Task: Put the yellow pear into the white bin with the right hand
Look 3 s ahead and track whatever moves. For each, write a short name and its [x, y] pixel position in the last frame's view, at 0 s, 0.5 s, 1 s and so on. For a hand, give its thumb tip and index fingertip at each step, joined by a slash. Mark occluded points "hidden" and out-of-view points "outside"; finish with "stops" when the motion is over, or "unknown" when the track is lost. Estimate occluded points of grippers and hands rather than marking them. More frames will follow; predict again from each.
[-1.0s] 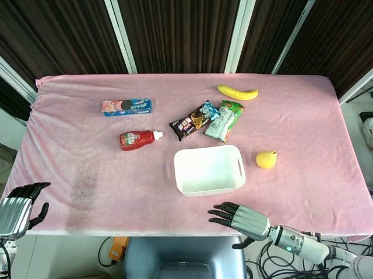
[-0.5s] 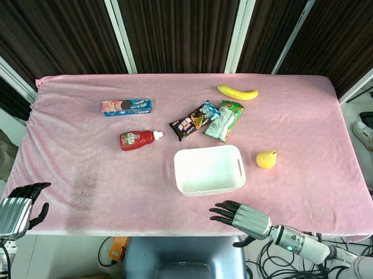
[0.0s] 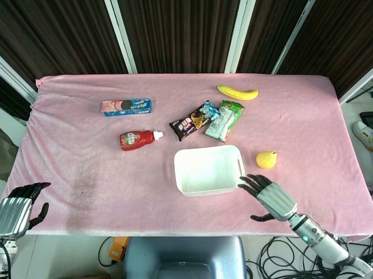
yellow pear: [266, 160] [266, 160] [266, 160] [266, 160] [268, 153] [233, 169] [222, 169]
right robot hand: [251, 217]/[238, 185] [261, 178]/[259, 145] [259, 170]/[260, 139] [260, 169]/[263, 147] [260, 161]/[265, 142] [228, 180]/[227, 158] [224, 193]/[217, 158]

